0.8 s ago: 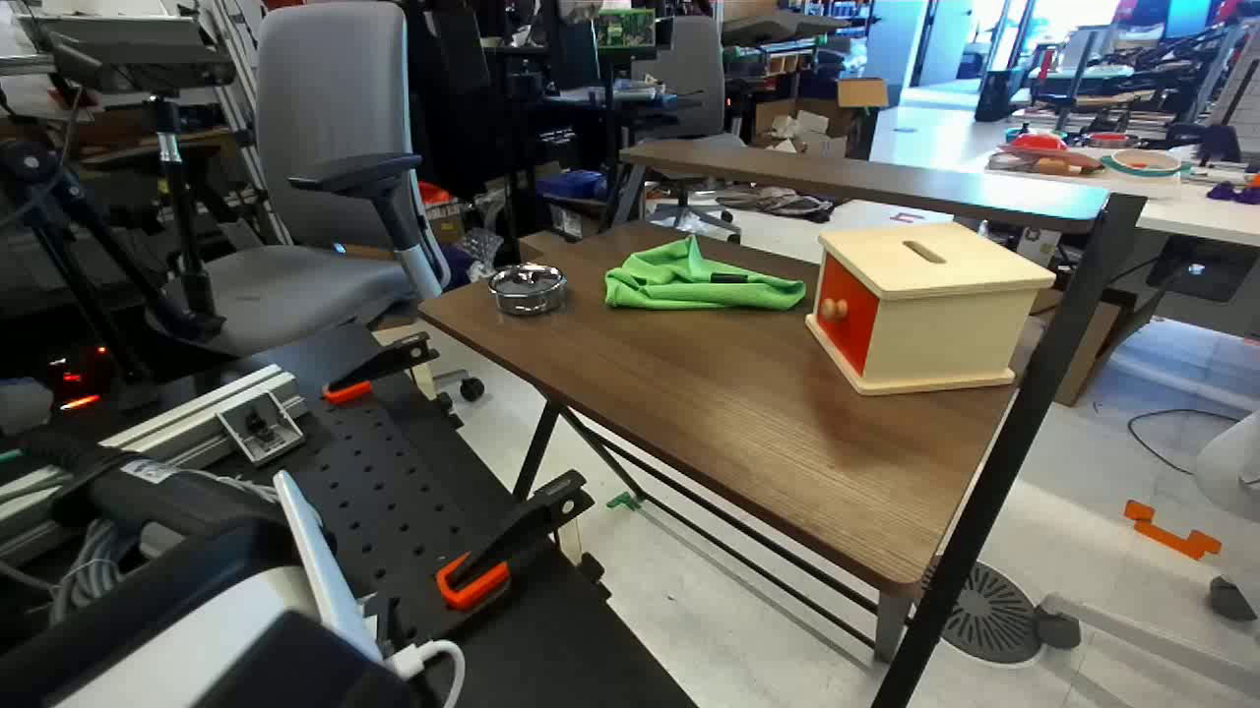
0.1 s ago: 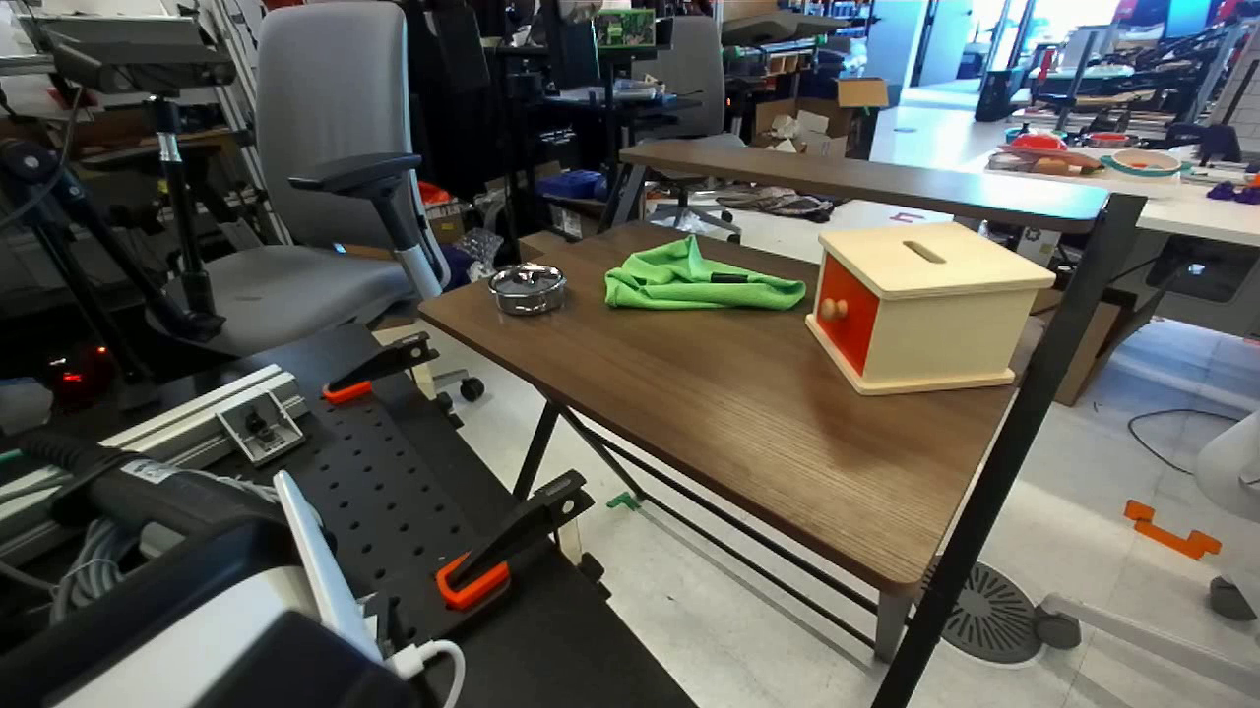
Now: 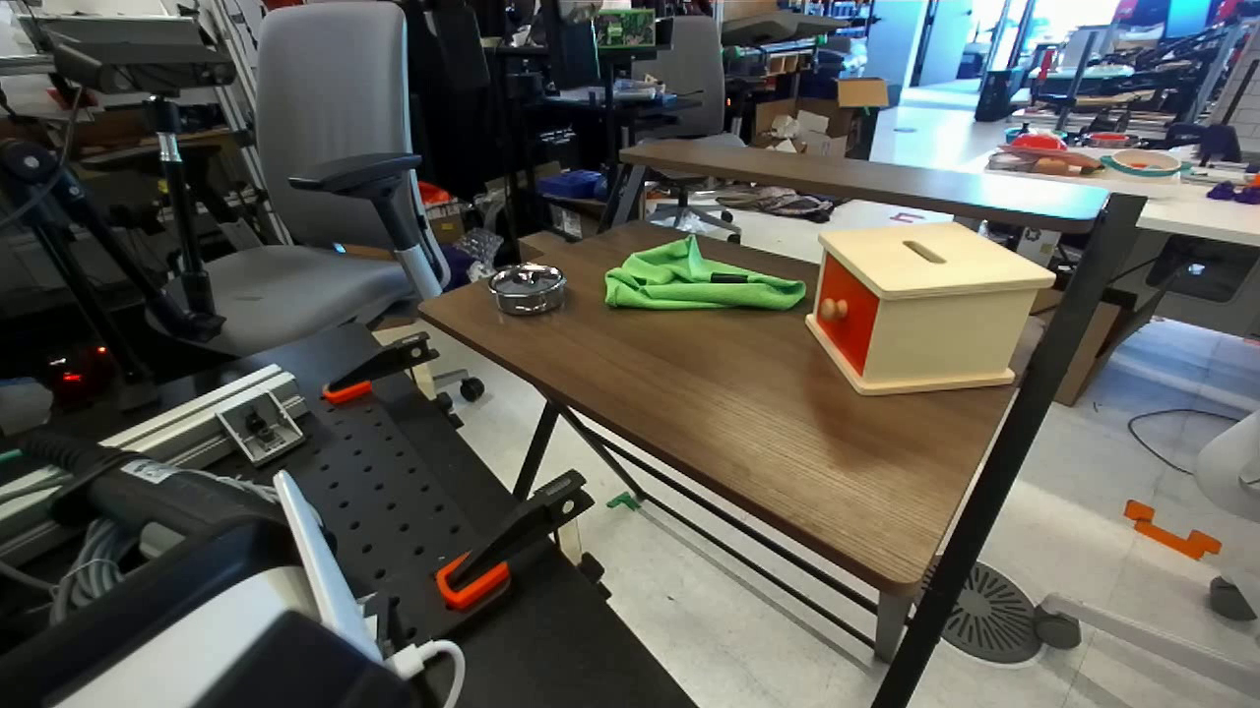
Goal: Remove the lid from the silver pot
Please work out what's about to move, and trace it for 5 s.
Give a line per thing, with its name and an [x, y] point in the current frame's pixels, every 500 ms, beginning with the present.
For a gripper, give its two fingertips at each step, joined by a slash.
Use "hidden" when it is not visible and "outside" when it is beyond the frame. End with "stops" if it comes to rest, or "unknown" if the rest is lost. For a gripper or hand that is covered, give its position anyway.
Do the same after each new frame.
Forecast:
gripper: [577, 81]/[478, 87] [560, 80]/[467, 80] [534, 103]/[450, 99] [526, 163]/[448, 156] [518, 204]/[449, 195] [522, 217]/[457, 212] [536, 235]/[478, 230] [545, 250]/[489, 243] [545, 256]/[490, 249] [554, 264]/[499, 256] [548, 275]/[514, 269]

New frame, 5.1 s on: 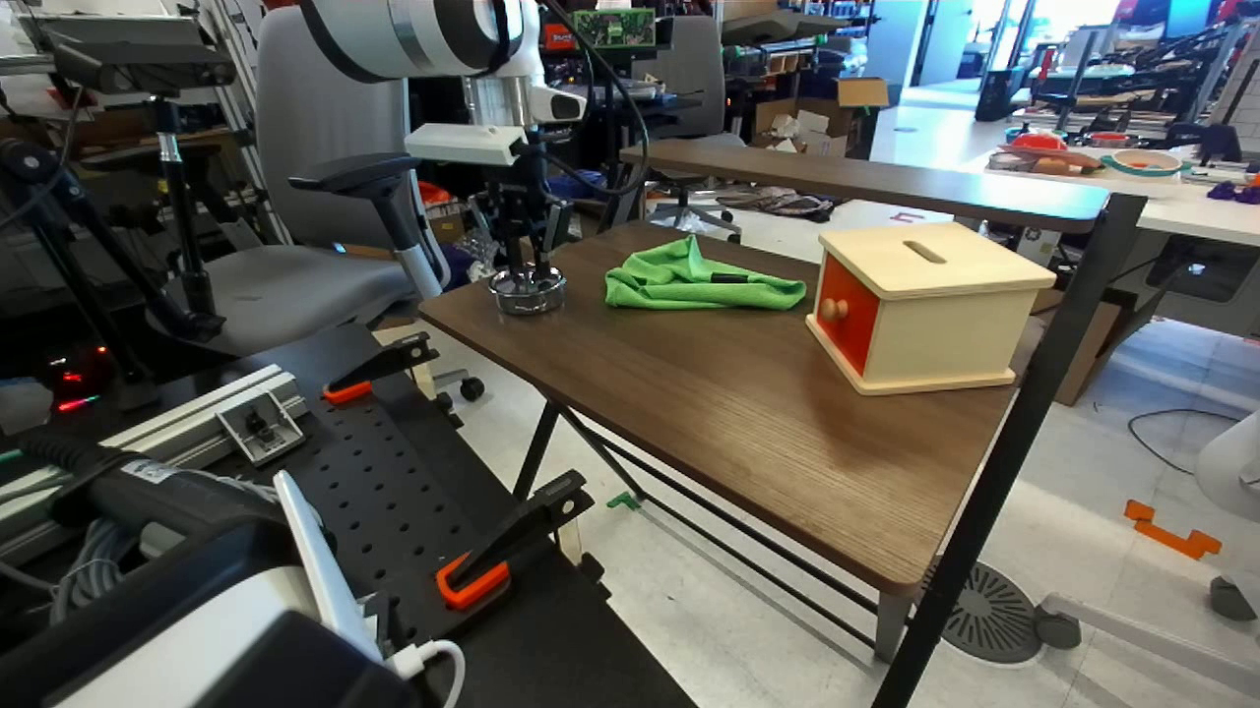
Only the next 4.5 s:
silver pot lid: [526, 279] [537, 267] [549, 254] [581, 243] [619, 288] [636, 321] [628, 340] [623, 351] stops
gripper: [545, 277]/[519, 273] [540, 277]/[528, 275] [550, 265]/[539, 264] [596, 239]/[583, 237] [656, 290]/[642, 286] [642, 320]/[628, 316] [636, 340]/[623, 335] [641, 345]/[614, 336] [654, 320]/[596, 303] unknown

